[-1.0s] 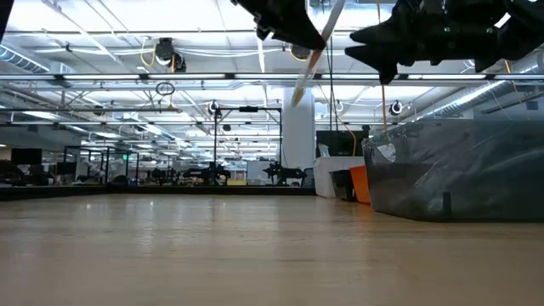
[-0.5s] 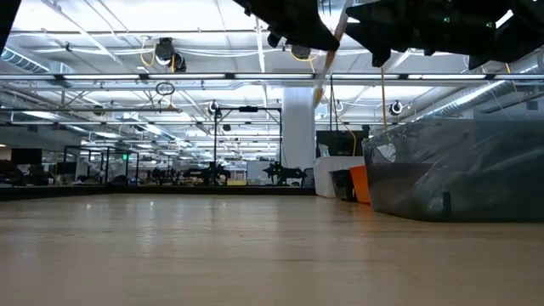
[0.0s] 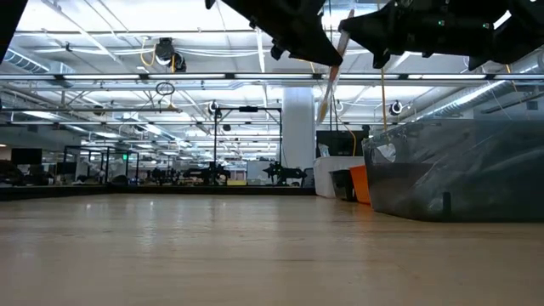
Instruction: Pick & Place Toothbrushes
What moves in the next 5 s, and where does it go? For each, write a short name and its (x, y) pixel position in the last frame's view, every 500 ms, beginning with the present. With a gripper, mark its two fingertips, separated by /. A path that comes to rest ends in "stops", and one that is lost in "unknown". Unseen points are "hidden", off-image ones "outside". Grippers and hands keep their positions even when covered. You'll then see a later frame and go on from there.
packaged orange toothbrush: (336, 68) (351, 90) (365, 113) (370, 126) (368, 133) (366, 139) (385, 160) stops
robot's left gripper: (341, 62)/(341, 62) (323, 79)/(326, 79) (320, 84)/(323, 84) (325, 83)/(329, 82) (325, 84)/(329, 83) (325, 83)/(329, 82) (325, 84)/(329, 83) (324, 85)/(327, 85) (295, 82)/(299, 80) (235, 84)/(238, 82) (181, 121)/(182, 119)
robot's right gripper: (342, 27)/(342, 28) (347, 40)/(347, 41) (369, 80)/(370, 80) (375, 101)/(375, 101) (370, 111)/(370, 111) (368, 108)/(369, 110) (367, 102)/(374, 106) (369, 75)/(371, 83) (384, 82)/(384, 88) (400, 84)/(399, 89) (413, 93)/(412, 97)

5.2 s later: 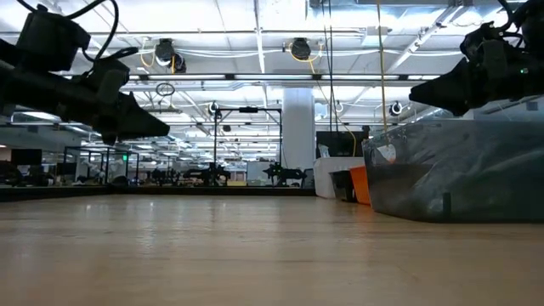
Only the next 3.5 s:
robot's right gripper: (415, 98)/(413, 103) (412, 83)/(410, 89) (412, 91)/(411, 97) (412, 97)/(410, 103) stops

